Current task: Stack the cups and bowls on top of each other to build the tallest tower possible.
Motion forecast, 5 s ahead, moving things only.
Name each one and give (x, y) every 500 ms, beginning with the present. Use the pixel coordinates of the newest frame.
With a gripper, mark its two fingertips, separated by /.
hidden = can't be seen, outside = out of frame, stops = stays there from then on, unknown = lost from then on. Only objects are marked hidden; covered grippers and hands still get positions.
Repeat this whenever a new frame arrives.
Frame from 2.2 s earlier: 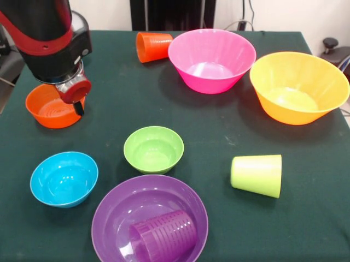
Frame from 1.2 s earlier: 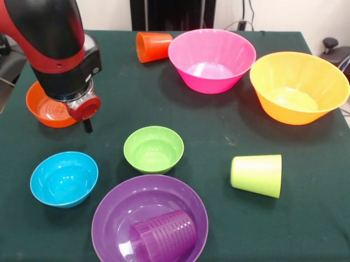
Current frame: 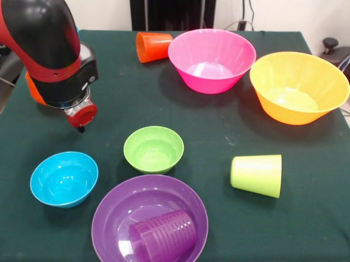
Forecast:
robot gripper: (78, 122)/(81, 132) (79, 121)/(83, 131) (75, 112)/(83, 129) (61, 103)/(76, 123) (50, 98)/(69, 115) (48, 94)/(73, 105) (41, 78)/(69, 82) (39, 60)/(65, 62) (55, 62)/(81, 63) (73, 72)/(100, 71) (85, 82)/(111, 80)

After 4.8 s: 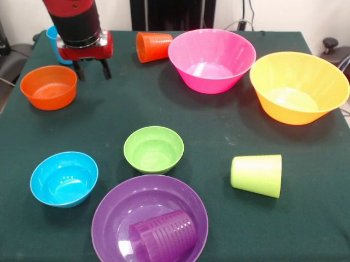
orange bowl: (49, 87) (49, 87) (49, 87) (49, 87) (49, 87) (49, 87) (49, 87) (49, 87) (49, 87) (50, 86) (54, 82)
robot gripper: (83, 81)/(109, 79) (89, 84)/(114, 82) (81, 81)/(107, 79) (72, 77)/(99, 76) (72, 77)/(99, 76) (77, 79)/(104, 78) (76, 80)/(102, 79) (66, 80)/(92, 79) (65, 82)/(90, 81) (69, 89)/(95, 89) (69, 92)/(94, 96)

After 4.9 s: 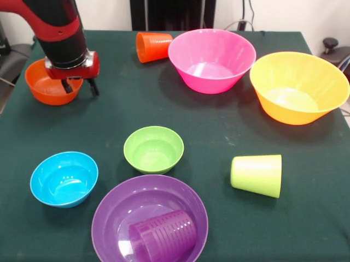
orange bowl: (54, 81) (52, 86) (51, 88) (49, 93) (60, 100) (87, 119) (102, 134) (97, 138) (80, 132) (56, 101) (50, 90)
robot gripper: (69, 92)/(96, 96) (65, 92)/(85, 99) (63, 92)/(80, 101) (64, 92)/(80, 101) (80, 96)/(94, 105) (110, 116)/(122, 120) (125, 139)/(135, 138) (120, 143)/(131, 142) (105, 134)/(116, 138) (82, 100)/(95, 110) (77, 86)/(91, 99)

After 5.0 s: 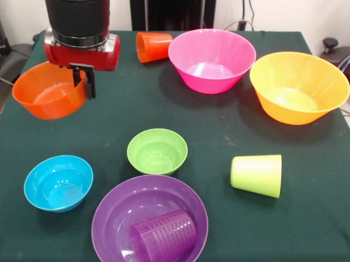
orange bowl: (50, 90) (77, 97) (97, 106) (110, 121) (119, 132) (128, 137) (142, 139) (157, 135) (148, 136) (141, 136) (137, 135)
green bowl: (157, 152) (157, 152) (157, 152) (157, 152) (157, 152) (157, 152) (157, 152) (157, 152) (157, 152) (152, 151) (150, 150)
robot gripper: (77, 86)/(91, 99) (104, 94)/(118, 104) (125, 107)/(137, 112) (136, 124)/(148, 129) (144, 137)/(156, 142) (152, 144)/(164, 150) (166, 147)/(178, 152) (181, 144)/(192, 151) (171, 145)/(183, 151) (163, 146)/(174, 151) (159, 144)/(170, 149)

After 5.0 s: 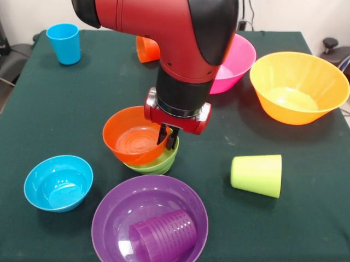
orange bowl: (137, 135) (138, 135) (147, 135) (151, 137) (151, 138) (150, 139) (150, 140) (150, 140) (153, 139) (157, 140) (157, 141)
green bowl: (150, 150) (153, 151) stops
robot gripper: (159, 144)/(170, 149) (161, 144)/(172, 148) (169, 145)/(180, 150) (174, 146)/(186, 152) (174, 147)/(185, 153) (172, 148)/(184, 154) (172, 148)/(184, 153) (173, 148)/(184, 153) (175, 148)/(187, 154) (178, 150)/(190, 156) (178, 152)/(189, 158)

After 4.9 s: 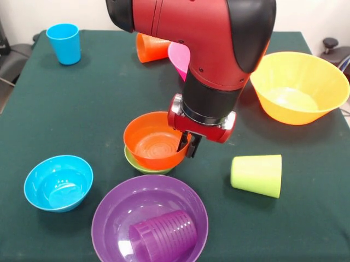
orange bowl: (157, 141) (156, 141) (156, 141) (155, 141) (153, 143) (153, 144) (153, 144) (153, 144) (144, 142) stops
green bowl: (154, 152) (155, 152) (155, 152) (155, 152) (155, 152) (155, 152) (155, 152) (155, 152) (145, 152) stops
robot gripper: (178, 152)/(189, 158) (177, 152)/(188, 158) (176, 152)/(188, 158) (176, 152)/(187, 158) (167, 150)/(194, 160) (165, 150)/(196, 160) (165, 150)/(195, 160) (160, 151)/(190, 160) (163, 145)/(177, 158) stops

